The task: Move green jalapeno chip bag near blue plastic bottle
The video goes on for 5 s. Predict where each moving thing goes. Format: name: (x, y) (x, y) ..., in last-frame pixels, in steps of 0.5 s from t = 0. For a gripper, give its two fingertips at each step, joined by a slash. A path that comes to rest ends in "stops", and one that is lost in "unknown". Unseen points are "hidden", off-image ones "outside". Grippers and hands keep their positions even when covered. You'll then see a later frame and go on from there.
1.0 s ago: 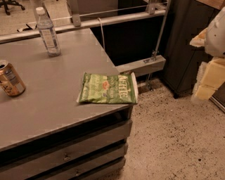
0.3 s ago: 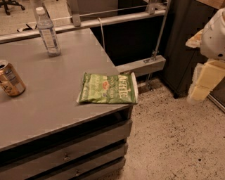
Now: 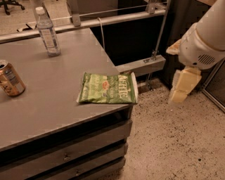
green jalapeno chip bag: (108, 89) (108, 89) (108, 89) (108, 89) (106, 89) (104, 90) (103, 91) (99, 82) (97, 63) (95, 59) (92, 55)
robot gripper with yellow fingers: (172, 104)/(167, 51) (148, 103)/(145, 58) (134, 101)/(132, 60) (124, 98)/(124, 60) (119, 96)/(119, 65) (114, 94)/(115, 73) (110, 92)/(111, 80) (107, 78)/(108, 71) (104, 58)/(105, 51) (102, 54)/(103, 48) (99, 51)/(101, 45)

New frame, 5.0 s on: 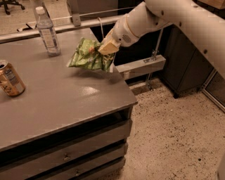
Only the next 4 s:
green jalapeno chip bag: (92, 55) (90, 48) (84, 46) (76, 47) (72, 49) (70, 51) (70, 52) (75, 55) (75, 55)
robot gripper with yellow fingers: (99, 51)/(101, 45) (96, 43)/(98, 38) (90, 41)/(92, 36) (83, 42)/(85, 37) (79, 44)/(81, 38) (77, 47)/(79, 39) (75, 53)/(78, 38) (80, 57)/(84, 32) (87, 55)/(92, 25)

